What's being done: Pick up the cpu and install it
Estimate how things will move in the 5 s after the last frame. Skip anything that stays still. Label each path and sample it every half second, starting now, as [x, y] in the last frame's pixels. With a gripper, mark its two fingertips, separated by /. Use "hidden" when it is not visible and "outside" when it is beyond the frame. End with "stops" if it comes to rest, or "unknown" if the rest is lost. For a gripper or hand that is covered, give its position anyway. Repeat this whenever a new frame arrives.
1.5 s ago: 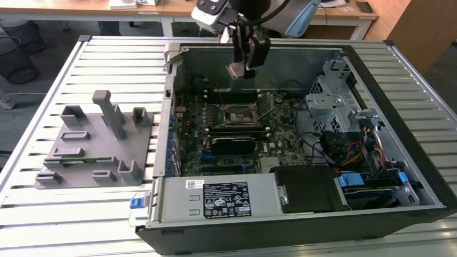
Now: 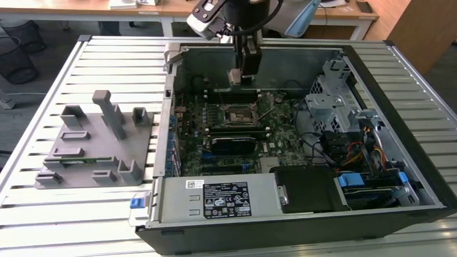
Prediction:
square silver CPU chip: [239, 76] [240, 79] [240, 81] [241, 81] [242, 82] [242, 84] [242, 86] stops
gripper: [245, 87]/[241, 73] [244, 90]/[241, 76] [244, 92]/[241, 78] [244, 92]/[242, 78] [246, 92]/[243, 79] [246, 94]/[243, 81] [246, 96]/[243, 83] stops

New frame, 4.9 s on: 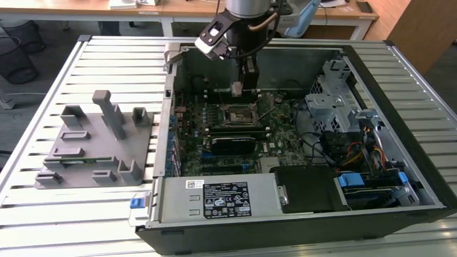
square silver CPU chip: [242, 89] [242, 89] [242, 90] [242, 90] [242, 91] [242, 92] [242, 92] [241, 93] [242, 95] [242, 97] [243, 100]
gripper: [245, 99]/[242, 86] [245, 100]/[242, 86] [245, 100]/[242, 87] [245, 101]/[242, 87] [245, 101]/[242, 88] [245, 102]/[242, 88] [245, 102]/[242, 89] [245, 103]/[242, 90] [245, 105]/[242, 92] [245, 108]/[242, 95] [245, 111]/[242, 98]

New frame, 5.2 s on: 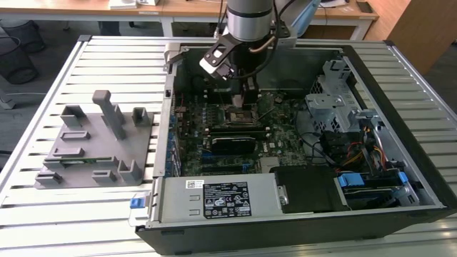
square silver CPU chip: [243, 101] [244, 102] [244, 104] [243, 106] [242, 108] [242, 110] [241, 111] stops
gripper: [245, 111]/[243, 98] [247, 112]/[245, 99] [247, 114]/[244, 101] [245, 116]/[243, 103] [245, 118]/[242, 106] [243, 121]/[241, 108] [243, 121]/[241, 109] stops

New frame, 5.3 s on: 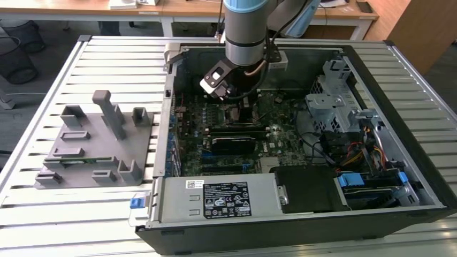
gripper: [242, 124]/[240, 112] [242, 124]/[240, 112] [242, 125]/[240, 111] [242, 125]/[240, 110] [242, 123]/[240, 109] [242, 122]/[240, 107] [242, 119]/[241, 108] [242, 114]/[241, 109] [242, 109]/[242, 109] stops

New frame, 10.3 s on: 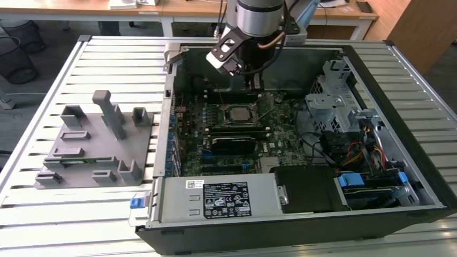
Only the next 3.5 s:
gripper: [249, 102]/[249, 102] [252, 101]/[252, 101] [254, 100]/[254, 100] [255, 100]/[255, 100] [258, 100]/[258, 100] [264, 100]/[264, 100] stops

